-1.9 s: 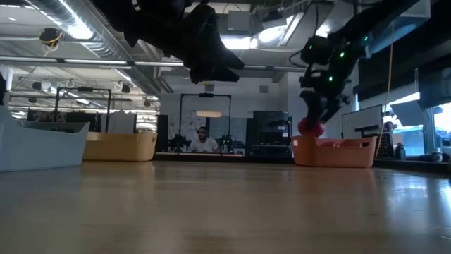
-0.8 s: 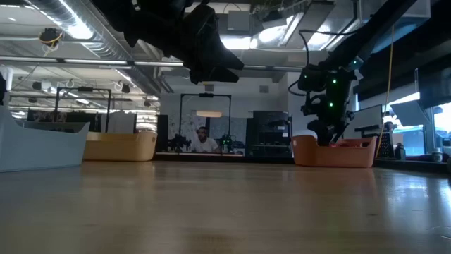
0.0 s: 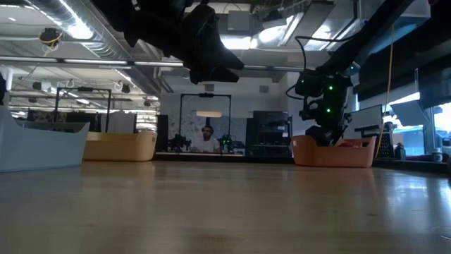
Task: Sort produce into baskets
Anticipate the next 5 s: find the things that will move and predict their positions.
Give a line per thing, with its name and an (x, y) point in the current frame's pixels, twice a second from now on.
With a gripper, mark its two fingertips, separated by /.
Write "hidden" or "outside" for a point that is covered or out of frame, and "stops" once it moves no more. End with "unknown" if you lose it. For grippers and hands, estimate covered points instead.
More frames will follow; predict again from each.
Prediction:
robot's left gripper: (238, 78)/(242, 67) (238, 77)/(242, 65) (243, 66)/(243, 52) (232, 55)/(225, 37) (148, 48)/(123, 17) (2, 19)/outside outside outside outside outside outside
robot's right gripper: (322, 154)/(332, 145) (308, 113)/(319, 109) (285, 91)/(292, 93) (277, 76)/(280, 81) (273, 71)/(276, 78) (273, 72)/(276, 78) (274, 72)/(276, 78) (277, 75)/(279, 80) stops

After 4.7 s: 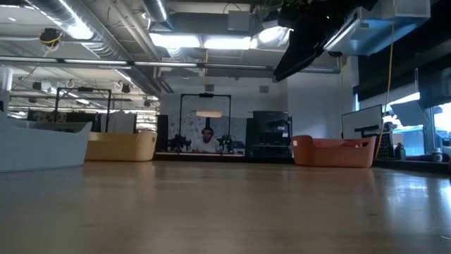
green cucumber: hidden hidden (18, 32) (66, 28) (114, 33) (116, 54) (118, 75) (117, 97) (116, 119) (115, 132) hidden
robot's left gripper: outside outside outside (103, 22)/outside (143, 30)/(149, 21) (140, 54)/(149, 54) (127, 71)/(137, 75) (123, 89)/(134, 92) (121, 116)/(132, 121) (121, 128)/(131, 133) (120, 127)/(134, 133)
robot's right gripper: (277, 75)/(278, 80) (277, 76)/(279, 80) (280, 78)/(281, 82) (283, 80)/(284, 84) (284, 81)/(285, 85) (284, 83)/(286, 84) (277, 79)/(281, 81) (275, 91)/(279, 90) stops

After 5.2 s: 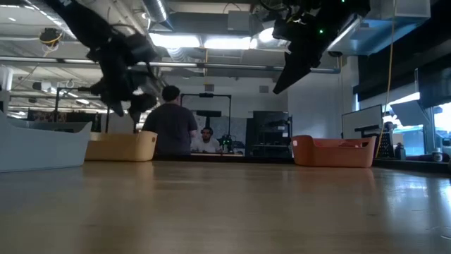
robot's left gripper: (125, 116)/(139, 122) (156, 87)/(168, 88) (175, 69)/(182, 64) (178, 54)/(181, 38) (171, 35)/(165, 7) (159, 20)/outside (53, 48)/(25, 2) outside outside outside outside
robot's right gripper: (276, 92)/(279, 90) (275, 90)/(277, 90) (276, 90)/(278, 91) (276, 91)/(278, 91) (278, 92)/(280, 92) (283, 93)/(282, 95) (293, 100)/(288, 104) (294, 106)/(290, 109) (291, 103)/(287, 107) (284, 99)/(281, 104) (284, 99)/(281, 104)

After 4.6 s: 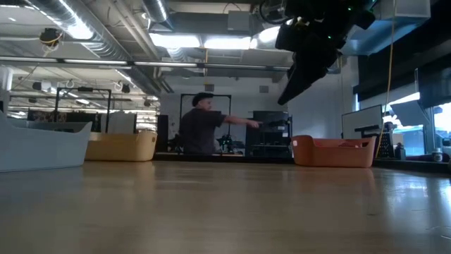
robot's left gripper: outside outside outside outside outside (12, 60)/(12, 57) (35, 88)/(41, 91) (22, 123)/(26, 126) (14, 124)/(16, 129) (35, 84)/(30, 78) (66, 68)/(61, 53)

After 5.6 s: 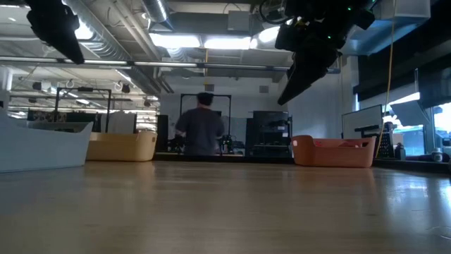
robot's left gripper: (81, 62)/(65, 30) (68, 61)/(69, 16) (88, 34)/outside outside outside outside outside outside outside outside outside

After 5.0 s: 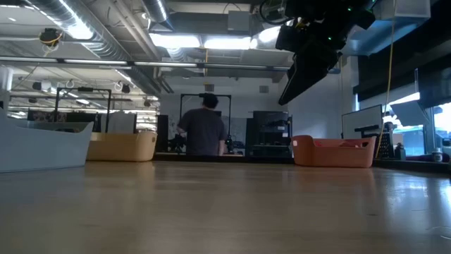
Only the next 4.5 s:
red tomato: hidden hidden (105, 61) (139, 83) (195, 119) (240, 149) (240, 152) stops
robot's left gripper: outside outside (63, 80)/(40, 65) (187, 67)/(188, 63) (234, 109)/(240, 114) (250, 138)/(258, 145) (248, 138)/(259, 145) (219, 120)/(224, 126) (207, 137)/(215, 143) (212, 145)/(222, 151)
robot's right gripper: (284, 101)/(281, 104) (285, 101)/(282, 104) (298, 78)/(294, 86) (296, 78)/(292, 88) (286, 99)/(285, 105) (277, 119)/(276, 120) (262, 125)/(262, 127) (253, 124)/(253, 126) (239, 132)/(242, 134) (232, 146)/(237, 147)

